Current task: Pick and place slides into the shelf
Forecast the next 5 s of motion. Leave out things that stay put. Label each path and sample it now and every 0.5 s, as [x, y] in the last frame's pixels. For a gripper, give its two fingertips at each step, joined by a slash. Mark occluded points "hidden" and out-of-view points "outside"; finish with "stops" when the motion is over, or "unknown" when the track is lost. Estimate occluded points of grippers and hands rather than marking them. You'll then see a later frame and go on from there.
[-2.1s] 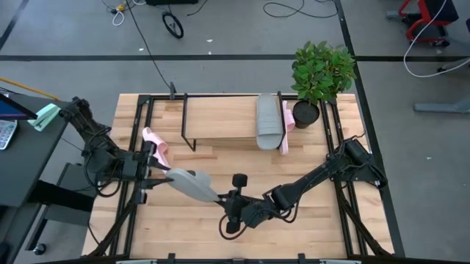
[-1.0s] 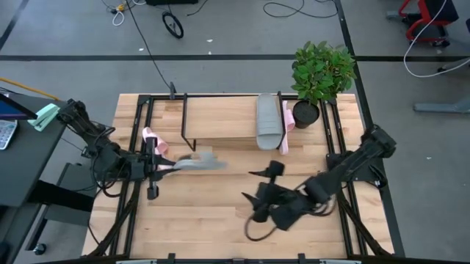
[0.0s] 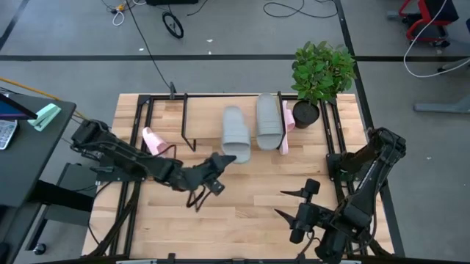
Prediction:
gray slide sandal: [236, 134] [244, 126] [247, 118] [239, 109] [239, 113] [239, 117] [240, 118] [243, 116] stops
robot's left gripper: [235, 156]/[235, 156] [244, 149]/[244, 149] [243, 137]/[244, 137] [238, 133]/[238, 133] [235, 134]/[235, 134] [236, 136]/[236, 136] [236, 137]/[236, 138] [243, 137]/[242, 137] [244, 135]/[244, 135] [244, 137]/[244, 138] [243, 139]/[243, 140]
robot's right gripper: [275, 209]/[280, 191] [275, 202]/[281, 186] [275, 197]/[281, 182] [273, 184]/[281, 170] stops

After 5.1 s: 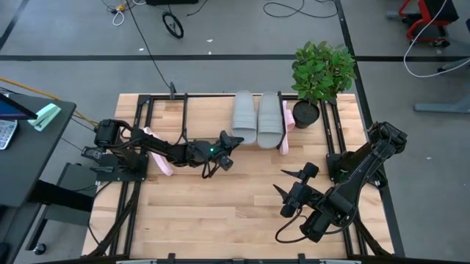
robot's left gripper: [243, 139]/[243, 141] [243, 140]/[242, 143] [244, 141]/[242, 144] [244, 144]/[242, 149] [242, 145]/[240, 150] [235, 144]/[236, 151] [226, 157]/[228, 164] [223, 157]/[225, 164] [213, 161]/[214, 167] [210, 160]/[210, 165] [210, 160]/[210, 165]
robot's right gripper: [273, 184]/[281, 170] [273, 184]/[281, 170] [273, 185]/[281, 171] [274, 185]/[281, 171] [279, 186]/[285, 172] [299, 186]/[307, 174] [292, 187]/[298, 177] [269, 177]/[276, 167] [281, 164]/[282, 163] [291, 161]/[293, 160] [283, 161]/[292, 156]

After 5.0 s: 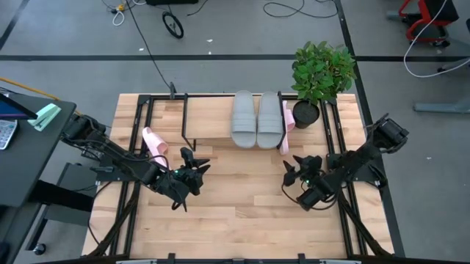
pink slide sandal: [286, 127] [286, 127] [286, 127] [286, 127] [287, 127] [288, 136] [289, 152] [287, 164] [284, 177] [263, 184] [236, 170]
robot's left gripper: [210, 160]/[210, 165] [210, 160]/[210, 165] [210, 160]/[210, 165] [210, 160]/[210, 165] [210, 160]/[210, 165] [210, 160]/[210, 165] [210, 163]/[211, 167] [212, 167]/[212, 171] [214, 175]/[214, 179] [211, 197]/[211, 201] [195, 187]/[195, 191]
robot's right gripper: [283, 161]/[292, 156] [280, 154]/[292, 150] [281, 149]/[293, 146] [281, 148]/[291, 145] [285, 148]/[287, 147] [288, 158]/[290, 157] [292, 175]/[294, 174] [289, 185]/[291, 184] [287, 203]/[290, 201] [271, 214]/[273, 212] [245, 200]/[247, 198]

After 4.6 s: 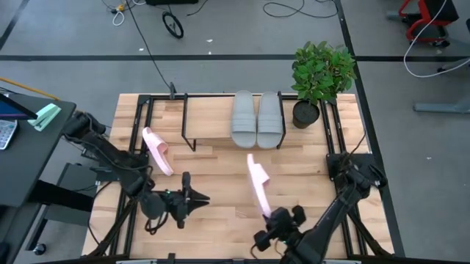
pink slide sandal: [258, 185] [231, 166] [214, 137] [217, 130] [217, 129] [215, 131] [213, 132] [212, 133] [211, 134] [213, 138] [216, 143]
robot's left gripper: [209, 199]/[209, 203] [190, 179]/[190, 183] [175, 155]/[175, 159] [175, 155]/[176, 158] [180, 152]/[181, 158] [206, 148]/[208, 158] [225, 141]/[224, 152] [228, 140]/[227, 151] [230, 144]/[229, 153] [231, 149]/[230, 153] [228, 155]/[227, 159]
robot's right gripper: [264, 213]/[267, 211] [244, 194]/[246, 191] [232, 165]/[234, 162] [229, 155]/[231, 152] [237, 146]/[239, 144] [235, 148]/[236, 145] [234, 153]/[236, 150] [233, 156]/[234, 153] [232, 156]/[233, 153] [234, 161]/[238, 150] [251, 172]/[257, 155]

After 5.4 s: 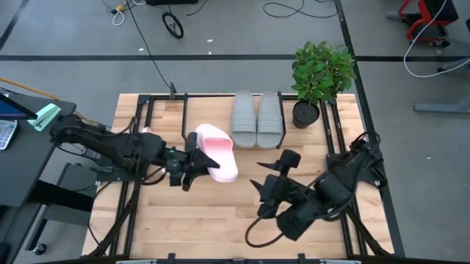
pink slide sandal: [217, 153] [211, 147] [213, 140] [212, 135] [212, 134] [216, 125] [222, 109] [218, 112] [219, 110] [220, 113] [220, 116]
robot's left gripper: [219, 166]/[219, 170] [208, 159]/[208, 163] [212, 151]/[212, 155] [211, 145]/[211, 149] [212, 145]/[211, 148] [213, 140]/[212, 146] [205, 132]/[205, 145] [193, 149]/[192, 159] [191, 161]/[190, 169] [186, 171]/[185, 178] [186, 170]/[185, 176]
robot's right gripper: [251, 179]/[258, 163] [223, 184]/[228, 166] [217, 170]/[218, 153] [215, 162]/[215, 147] [215, 156]/[215, 146] [219, 146]/[219, 143] [222, 130]/[222, 127] [218, 127]/[218, 124] [217, 124]/[217, 121] [219, 124]/[219, 122] [217, 131]/[217, 128]

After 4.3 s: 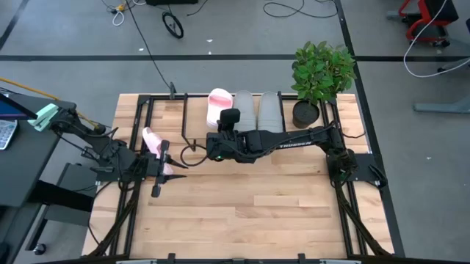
pink slide sandal: [220, 111] [220, 115] [220, 118] stops
robot's left gripper: [188, 168]/[187, 176] [186, 171]/[184, 178] [186, 169]/[185, 176] [186, 169]/[185, 176] [186, 169]/[185, 175] [186, 169]/[185, 176] [186, 169]/[185, 175] [185, 169]/[185, 175] [184, 170]/[184, 175] [180, 176]/[179, 180] [179, 178]/[178, 182]
robot's right gripper: [218, 124]/[218, 121] [217, 128]/[218, 125] [217, 135]/[217, 132] [219, 143]/[220, 139] [219, 147]/[220, 139] [220, 147]/[221, 136] [222, 147]/[223, 137] [222, 148]/[223, 134] [226, 160]/[228, 145] [216, 193]/[220, 178] [197, 191]/[202, 179]

